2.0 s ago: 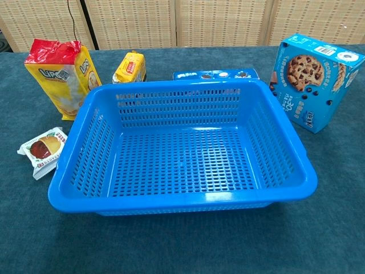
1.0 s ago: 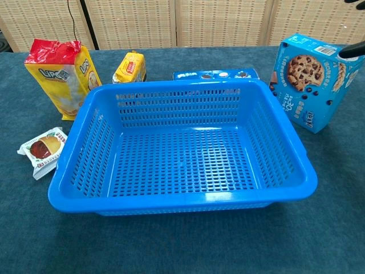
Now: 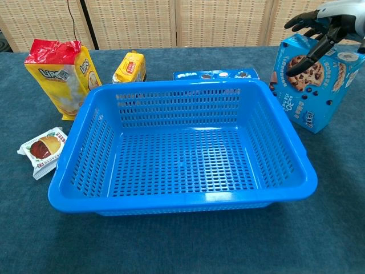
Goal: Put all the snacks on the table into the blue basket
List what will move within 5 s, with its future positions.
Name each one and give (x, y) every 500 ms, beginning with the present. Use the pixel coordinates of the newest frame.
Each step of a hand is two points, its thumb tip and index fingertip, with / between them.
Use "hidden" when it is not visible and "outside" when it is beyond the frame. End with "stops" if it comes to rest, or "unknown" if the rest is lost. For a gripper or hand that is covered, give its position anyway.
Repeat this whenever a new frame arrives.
blue chocolate chip cookie box: (315, 83) (318, 77) (305, 51) (267, 28) (229, 94) (206, 153) (184, 165) stops
blue plastic basket: (182, 147) (182, 147) (182, 147) (182, 147) (182, 147) (182, 152) (181, 159) stops
left robot hand: outside outside outside outside outside outside outside outside outside (13, 175)/(62, 113) (41, 178)/(79, 123)
right robot hand: (287, 74)/(285, 27) (296, 62)/(299, 24) (291, 33)/(295, 4) (258, 5)/(256, 1) (205, 88)/(186, 39) (184, 153)/(148, 82) (211, 117)/(154, 19) (272, 47)/(245, 0) outside outside outside

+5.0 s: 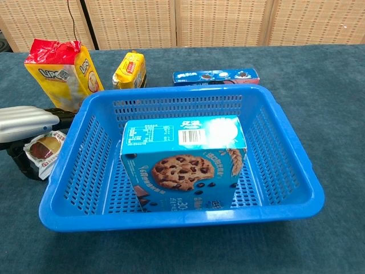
small white pastry packet: (46, 152) (38, 146) (17, 102) (68, 108) (131, 168) stops
yellow and red Lipo bag: (64, 80) (64, 80) (64, 80) (64, 80) (64, 80) (64, 80) (64, 80) (63, 76) (86, 31) (119, 61) (161, 104)
left robot hand: (41, 178)/(79, 123) (42, 164)/(71, 129) (28, 125)/(51, 92) (67, 119)/(108, 74) (120, 113)/(153, 34) (34, 77)/(37, 6) (42, 89)/(63, 28) (56, 84)/(71, 46) (60, 30)/(78, 8) (91, 66)/(119, 22) (111, 116)/(139, 55)

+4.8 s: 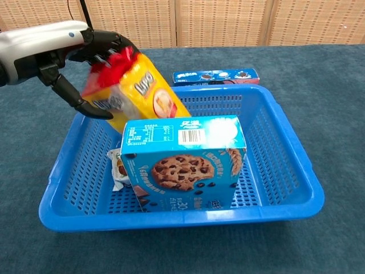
yellow and red Lipo bag: (140, 103) (193, 105) (214, 106) stops
blue and pink Oreo box: (216, 83) (216, 83) (216, 83) (216, 83) (216, 83) (216, 83) (213, 79) (214, 41) (203, 10) (201, 23) (213, 72)
right robot hand: outside outside (310, 46)/(297, 0) (278, 52)/(258, 3) (244, 71)/(222, 24) (234, 87)/(216, 53) (227, 90)/(216, 64) (225, 57)/(221, 26) (221, 29)/(216, 0) (228, 43)/(205, 3) (241, 90)/(207, 45)

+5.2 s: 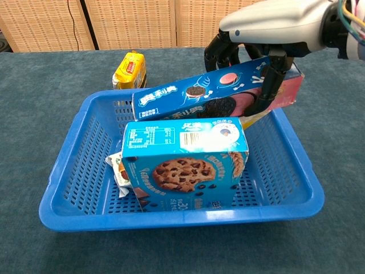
blue and pink Oreo box: (218, 96) (197, 170) stops
small yellow biscuit pack: (130, 74) (130, 74) (130, 74) (130, 74) (130, 74) (130, 74) (130, 74) (131, 72) (132, 54) (123, 27) (102, 75)
left robot hand: outside outside outside outside (61, 76)/(94, 13) (75, 75)/(114, 27) (110, 84)/(158, 50) (118, 93)/(163, 67) (124, 69)/(146, 55) (108, 39)/(135, 16) (80, 88)/(119, 64)
right robot hand: (245, 113)/(211, 72) (257, 95)/(194, 25) (312, 42)/(279, 0) outside outside outside outside outside outside outside outside

